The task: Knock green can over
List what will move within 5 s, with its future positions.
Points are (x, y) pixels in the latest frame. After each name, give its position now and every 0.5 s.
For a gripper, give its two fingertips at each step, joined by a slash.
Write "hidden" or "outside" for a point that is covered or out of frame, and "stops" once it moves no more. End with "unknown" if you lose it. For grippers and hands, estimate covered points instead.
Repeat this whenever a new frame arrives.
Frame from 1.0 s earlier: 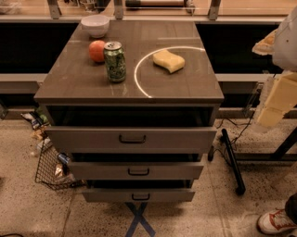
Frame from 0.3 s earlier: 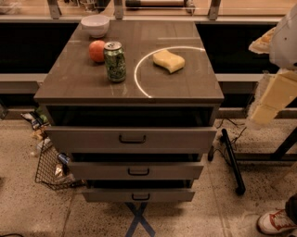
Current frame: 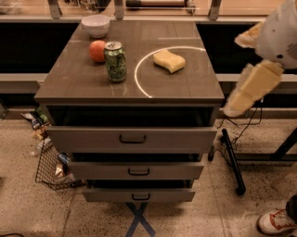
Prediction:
green can: (115, 62) (115, 62) (115, 62) (115, 62) (115, 62) (115, 62) (115, 62) (115, 62) (115, 62) (113, 59) (106, 48)
robot gripper: (229, 112)/(236, 41) (187, 90)/(203, 31) (148, 74)/(174, 31) (135, 66)/(168, 31) (130, 63)/(164, 31) (125, 68)/(160, 36) (118, 73)/(150, 41) (112, 74)/(142, 42) (105, 77)/(133, 44) (100, 72)/(120, 47) (97, 61)/(110, 40)

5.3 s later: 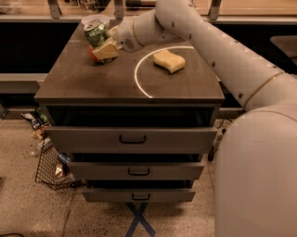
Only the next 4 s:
green can: (101, 41) (105, 36) (121, 49) (125, 60) (122, 65) (120, 70) (118, 76) (119, 74) (117, 75)
robot gripper: (94, 55)/(104, 36) (103, 53)/(109, 37) (123, 63)/(126, 47) (129, 75)/(131, 58) (127, 79)/(128, 62) (125, 85)/(127, 62) (125, 91)/(130, 53) (125, 91)/(132, 51) (132, 87)/(142, 47)

